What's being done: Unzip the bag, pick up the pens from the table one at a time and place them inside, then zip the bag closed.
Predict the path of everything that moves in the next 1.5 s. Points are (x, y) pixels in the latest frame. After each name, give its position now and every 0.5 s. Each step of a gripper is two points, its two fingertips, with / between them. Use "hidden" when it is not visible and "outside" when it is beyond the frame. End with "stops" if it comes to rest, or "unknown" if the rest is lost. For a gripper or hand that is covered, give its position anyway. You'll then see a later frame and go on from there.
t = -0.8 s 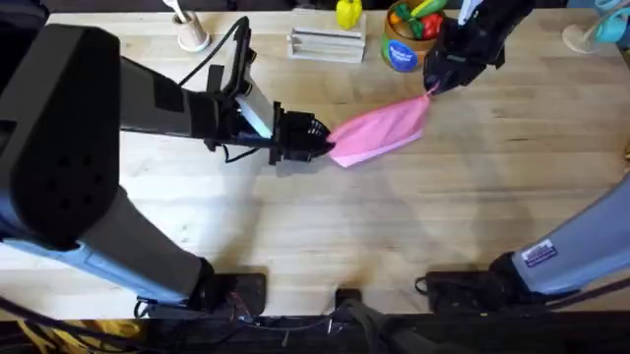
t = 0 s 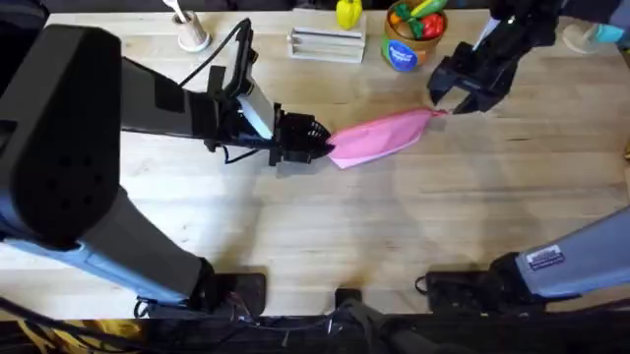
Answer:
robot's left gripper: (339, 144)/(339, 144) (338, 128)/(339, 159) (335, 124)/(338, 161) (313, 77)/(334, 114)
robot's right gripper: (447, 101)/(465, 109) (464, 60)/(523, 69) (485, 47)/(549, 57) (487, 57)/(551, 67)

